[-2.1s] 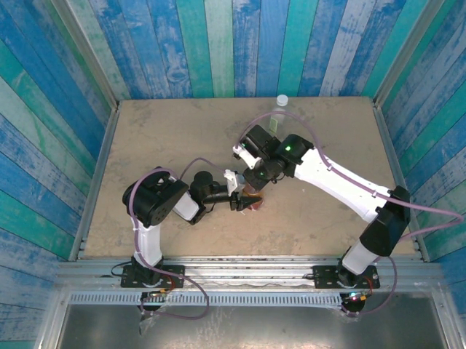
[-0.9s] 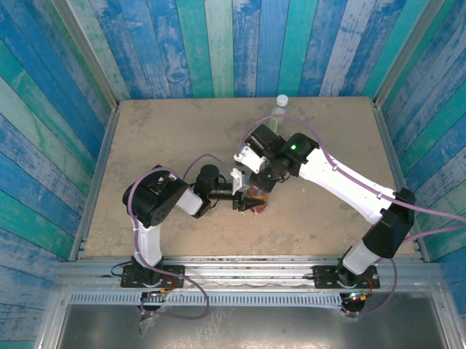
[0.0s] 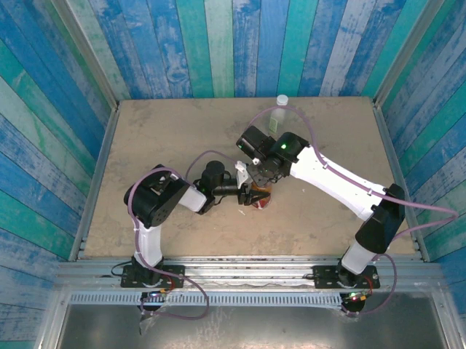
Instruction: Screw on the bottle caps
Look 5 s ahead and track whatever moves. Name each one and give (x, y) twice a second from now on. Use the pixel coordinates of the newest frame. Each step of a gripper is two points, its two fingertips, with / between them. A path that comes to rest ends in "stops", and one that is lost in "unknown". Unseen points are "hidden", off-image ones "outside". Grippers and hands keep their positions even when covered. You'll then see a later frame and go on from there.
robot's right gripper: (259, 175)/(265, 171) (257, 173)/(271, 163) (252, 171)/(265, 165) (263, 161)/(276, 158) (261, 166)/(270, 164) (261, 170)/(269, 168) (262, 170)/(268, 168) (262, 170)/(269, 168) (261, 173)/(271, 169) stops

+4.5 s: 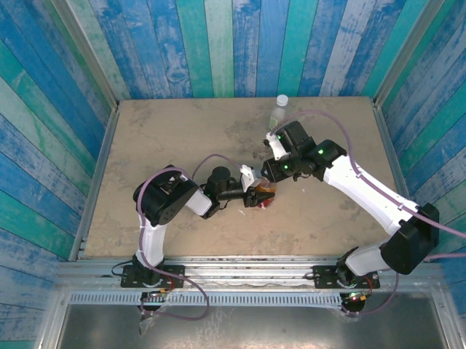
amber drink bottle with white cap: (266, 191) (266, 192) (267, 193) (268, 195) (270, 197) stops
robot's left gripper: (270, 182)/(274, 195) (270, 182)/(274, 195) (272, 185)/(274, 198) (274, 189)/(275, 203) (277, 191)/(277, 204) (277, 195)/(277, 207) (277, 192)/(277, 205) stops
robot's right gripper: (263, 173)/(273, 169) (265, 173)/(271, 170) (266, 178)/(271, 173) (269, 182)/(272, 176) (272, 180)/(276, 175) (268, 188)/(277, 175) (274, 172)/(290, 166) (272, 178)/(284, 175) (272, 179)/(279, 177) (274, 180)/(283, 178) (273, 180)/(290, 171)

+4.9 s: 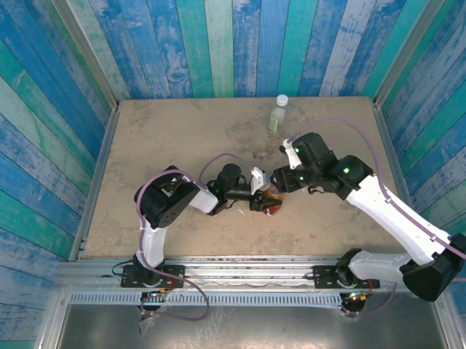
robot's right gripper: (271, 179)/(289, 173) (281, 197)/(288, 180) (278, 195)/(280, 184) (274, 182)/(286, 170) (276, 185)/(289, 186) (275, 184)/(285, 185) (273, 184)/(283, 185) (274, 184)/(283, 184) (275, 185)/(283, 183) (277, 187)/(282, 182) (278, 190)/(282, 184)

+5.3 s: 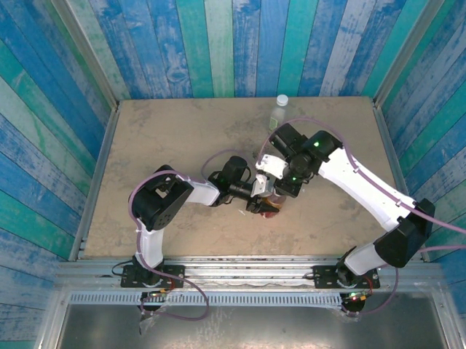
robot's right gripper: (278, 193)/(281, 186) (279, 195)/(281, 188) (278, 193)/(282, 186) (279, 191)/(283, 185) (278, 188)/(284, 185) (275, 188)/(293, 181) (282, 195)/(290, 180) (279, 195)/(282, 183) (279, 190)/(283, 178) (278, 191)/(281, 181) (277, 187)/(280, 181)

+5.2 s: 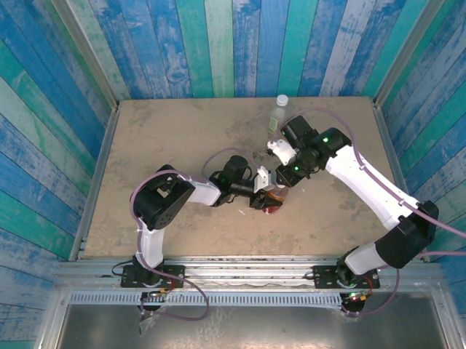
robot's left gripper: (280, 190)/(281, 204) (281, 188)/(282, 202) (279, 195)/(278, 210) (279, 200)/(276, 215) (278, 200)/(275, 215) (279, 198)/(277, 212) stops
robot's right gripper: (278, 182)/(283, 178) (277, 181)/(294, 177) (280, 191)/(290, 175) (275, 197)/(280, 184) (274, 196)/(276, 189) (275, 191)/(281, 187) (274, 179)/(287, 173) (276, 180)/(282, 179) (277, 184)/(281, 183) (277, 190)/(288, 183) (272, 191)/(279, 185)

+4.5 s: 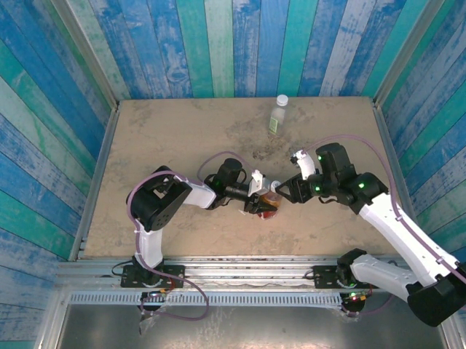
amber drink bottle with white cap: (270, 201) (270, 201) (269, 201) (269, 201) (266, 199) (264, 198) (263, 197) (262, 197) (262, 195) (262, 189) (262, 188)
robot's left gripper: (277, 196)/(276, 209) (276, 196)/(275, 209) (276, 196)/(275, 210) (276, 194)/(274, 211) (265, 201)/(265, 222) (266, 188)/(268, 212) (268, 187)/(270, 208) (268, 192)/(269, 208) (266, 190)/(265, 209) (267, 182)/(265, 201) (267, 182)/(265, 201)
robot's right gripper: (277, 189)/(288, 183) (272, 191)/(278, 185) (270, 191)/(276, 184) (270, 189)/(275, 184) (272, 187)/(276, 182) (269, 186)/(274, 181) (269, 188)/(273, 183) (268, 192)/(278, 181) (283, 195)/(290, 174) (283, 190)/(283, 175) (280, 189)/(278, 177)

